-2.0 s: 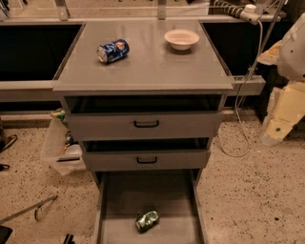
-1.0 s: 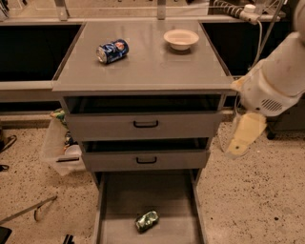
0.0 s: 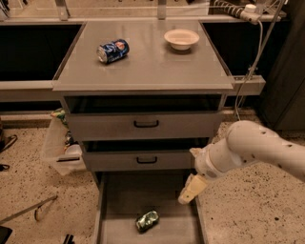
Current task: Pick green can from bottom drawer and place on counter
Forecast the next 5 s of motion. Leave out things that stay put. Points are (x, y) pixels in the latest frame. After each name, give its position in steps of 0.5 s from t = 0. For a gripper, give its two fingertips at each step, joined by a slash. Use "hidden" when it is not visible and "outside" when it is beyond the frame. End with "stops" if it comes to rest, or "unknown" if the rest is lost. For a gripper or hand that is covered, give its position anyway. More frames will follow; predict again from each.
robot gripper with yellow fingers: (190, 150)/(182, 202) (190, 148)/(179, 199) (188, 156)/(177, 204) (184, 167)/(174, 211) (179, 179)/(170, 217) (176, 187)/(170, 225) (172, 189)/(166, 227) (162, 194)/(160, 232) (152, 200)/(153, 236) (150, 203)/(152, 239) (148, 204)/(149, 241)

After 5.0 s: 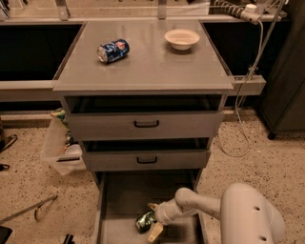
green can: (147, 221) (147, 221) (147, 221) (147, 221) (147, 223) (148, 223) (150, 220) (155, 207) (159, 196) (158, 187) (155, 167)
robot gripper with yellow fingers: (148, 204)/(149, 241) (144, 201)/(145, 238) (142, 201)/(143, 237) (143, 206)/(144, 237) (142, 211)/(142, 234) (141, 213)/(141, 230) (142, 211)/(143, 227) (148, 196)/(149, 213) (152, 184)/(152, 203) (150, 175)/(151, 195) (147, 153)/(148, 176)

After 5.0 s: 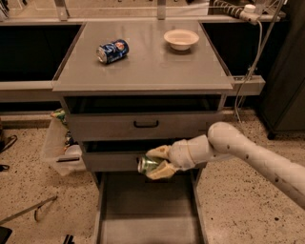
green can: (155, 167) (150, 143) (148, 128) (147, 113) (144, 85) (144, 56) (152, 32) (151, 38) (153, 52) (153, 61) (153, 61)
robot gripper with yellow fingers: (147, 153)/(148, 176) (140, 128)/(143, 153) (136, 112)/(140, 139) (134, 97)/(138, 124) (130, 69)/(135, 95) (131, 41)/(134, 66) (142, 15)/(140, 42) (144, 23)/(141, 46) (145, 38)/(142, 59) (146, 48)/(143, 68) (146, 49)/(143, 69)

